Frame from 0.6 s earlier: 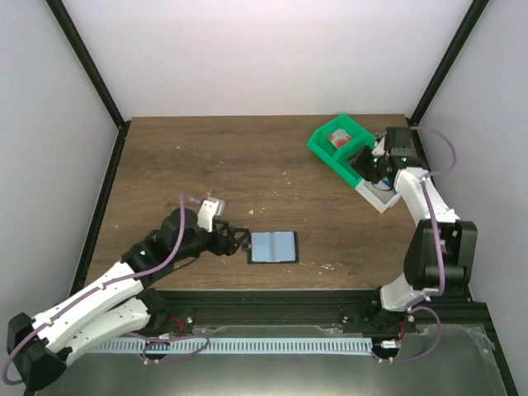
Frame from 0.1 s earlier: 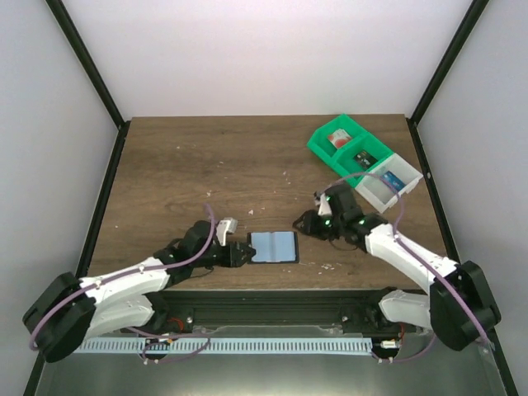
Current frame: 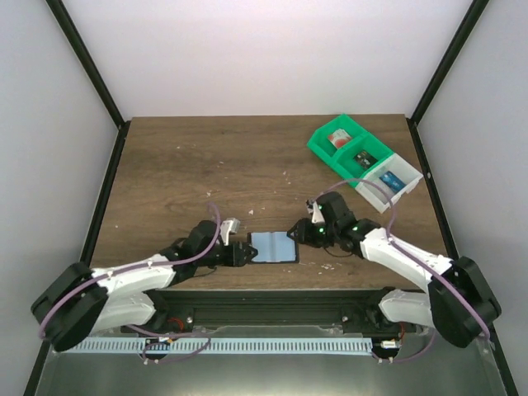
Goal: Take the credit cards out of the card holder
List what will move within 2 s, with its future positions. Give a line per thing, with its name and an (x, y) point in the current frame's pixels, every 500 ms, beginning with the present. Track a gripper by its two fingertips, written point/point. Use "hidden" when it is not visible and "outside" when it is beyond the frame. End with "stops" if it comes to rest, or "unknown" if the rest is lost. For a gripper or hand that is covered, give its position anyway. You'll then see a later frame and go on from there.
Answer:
robot's left gripper: (249, 250)/(258, 250) (263, 253)/(267, 253) (263, 247)/(269, 247) (233, 222)/(248, 222) (187, 201)/(209, 206)
robot's right gripper: (288, 231)/(294, 233) (280, 247)/(286, 249) (279, 246)/(285, 247) (283, 231)/(296, 234) (302, 200)/(324, 201)

